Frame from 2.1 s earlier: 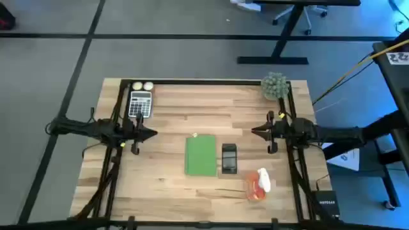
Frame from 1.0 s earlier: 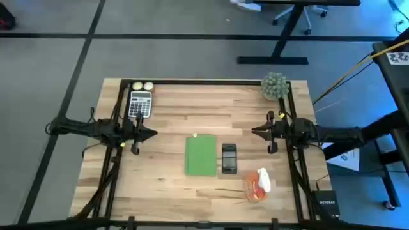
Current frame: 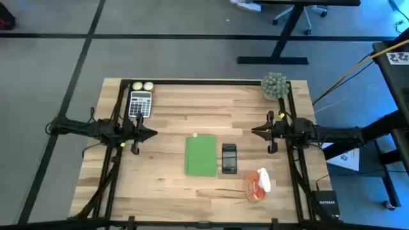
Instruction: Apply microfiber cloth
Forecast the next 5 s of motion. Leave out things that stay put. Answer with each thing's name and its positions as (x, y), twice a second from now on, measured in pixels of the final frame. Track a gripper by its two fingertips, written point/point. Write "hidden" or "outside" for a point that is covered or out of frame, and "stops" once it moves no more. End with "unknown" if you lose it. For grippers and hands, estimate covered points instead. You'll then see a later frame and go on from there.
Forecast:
left gripper: (158, 132)/(158, 134) (158, 132)/(158, 134) (158, 132)/(158, 134) (158, 132)/(158, 134) (158, 132)/(158, 134) (157, 130)/(157, 132) (159, 122)/(159, 123) (175, 118)/(175, 119) (196, 120)/(196, 122) (206, 129)/(206, 130) (212, 140)/(211, 141)
right gripper: (251, 129)/(251, 132) (251, 129)/(251, 132) (251, 129)/(251, 132) (251, 129)/(251, 132) (252, 127)/(252, 129) (253, 120)/(253, 122) (253, 116)/(253, 118) (253, 114)/(253, 117) (252, 114)/(252, 118) (248, 123)/(247, 129) (242, 136)/(241, 143)

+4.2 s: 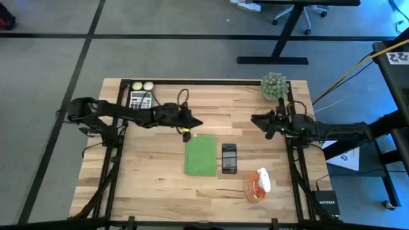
black smartphone: (229, 158) (229, 158) (229, 158) (229, 158) (230, 159) (231, 158) (232, 157) (231, 157) (231, 155) (233, 145) (236, 127)
left gripper: (203, 122)/(203, 123) (208, 133)/(208, 134) (214, 144)/(213, 145) (219, 153)/(218, 154) (222, 153)/(222, 155) (224, 153)/(224, 155) (225, 153)/(225, 155) (225, 153)/(224, 155) (221, 150)/(220, 152) (217, 142)/(216, 143) (219, 132)/(219, 134)
right gripper: (252, 115)/(251, 120) (246, 128)/(245, 134) (240, 141)/(239, 149) (234, 152)/(234, 160) (231, 153)/(232, 161) (229, 153)/(232, 160) (229, 153)/(232, 159) (229, 154)/(232, 159) (228, 153)/(231, 157) (228, 143)/(230, 148) (230, 127)/(231, 130)

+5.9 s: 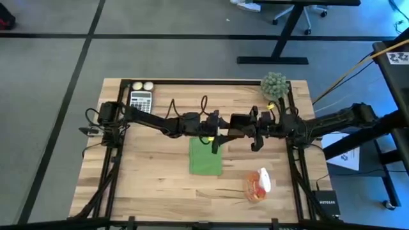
black smartphone: (239, 125) (235, 128) (233, 134) (232, 139) (230, 147) (228, 169) (231, 175) (234, 167) (233, 159) (229, 154) (223, 144)
orange spray bottle: (257, 186) (257, 186) (257, 186) (257, 186) (257, 186) (257, 186) (252, 184) (247, 179) (242, 173) (238, 170) (238, 170)
left gripper: (234, 127)/(235, 137) (240, 128)/(240, 135) (238, 134)/(238, 141) (236, 141)/(236, 147) (234, 150)/(234, 155) (232, 172)/(232, 177) (236, 177)/(235, 182) (238, 169)/(237, 174) (237, 162)/(236, 166) (231, 156)/(231, 160) (225, 144)/(224, 149)
right gripper: (233, 126)/(233, 129) (229, 128)/(229, 132) (244, 139)/(244, 144) (260, 149)/(259, 156) (272, 162)/(272, 171) (265, 178)/(268, 188) (256, 180)/(257, 189) (250, 173)/(251, 183) (247, 167)/(247, 179) (245, 165)/(247, 179) (252, 167)/(252, 178)

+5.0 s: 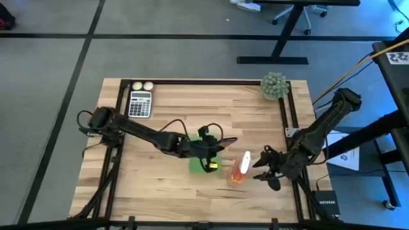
right gripper: (252, 167)/(252, 178) (250, 155)/(249, 171) (249, 156)/(248, 173) (251, 163)/(251, 180) (251, 158)/(251, 177) (250, 151)/(248, 171) (250, 153)/(248, 174) (250, 155)/(248, 176) (247, 153)/(245, 174) (244, 151)/(242, 171) (243, 150)/(241, 170)

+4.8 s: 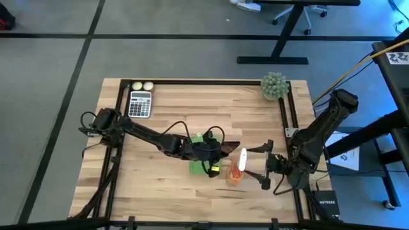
black smartphone: (226, 149) (233, 135) (234, 136) (234, 138) (235, 140) (233, 139) (231, 138) (229, 137) (222, 136) (212, 137) (196, 144)
left gripper: (228, 151)/(228, 155) (236, 138)/(236, 143) (237, 138)/(237, 144) (237, 140)/(237, 145) (238, 142)/(237, 147) (236, 141)/(236, 146) (235, 139)/(234, 144) (231, 138)/(231, 143) (223, 137)/(223, 142) (212, 139)/(212, 143) (196, 146)/(197, 151)
right gripper: (245, 149)/(243, 170) (240, 151)/(238, 171) (236, 149)/(234, 168) (236, 149)/(234, 166) (238, 150)/(237, 165) (240, 150)/(240, 169) (242, 153)/(243, 172) (243, 153)/(246, 172) (249, 148)/(254, 169) (245, 143)/(251, 163) (227, 136)/(230, 154)

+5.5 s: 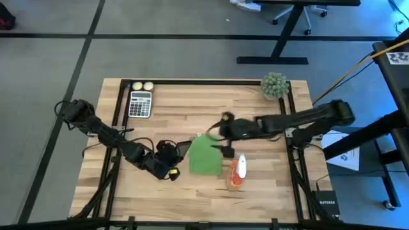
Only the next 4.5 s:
black smartphone: (181, 150) (180, 150) (181, 150) (186, 152) (193, 155) (193, 158) (193, 165) (194, 169) (197, 169) (200, 170)
left gripper: (180, 153)/(183, 158) (179, 153)/(183, 157) (180, 153)/(184, 158) (186, 155)/(189, 159) (193, 157)/(196, 160) (193, 159)/(195, 163) (192, 166)/(194, 171) (192, 170)/(193, 175) stops
right gripper: (210, 128)/(210, 146) (206, 132)/(209, 158) (205, 135)/(209, 161) (206, 142)/(209, 159) (208, 151)/(209, 157) stops

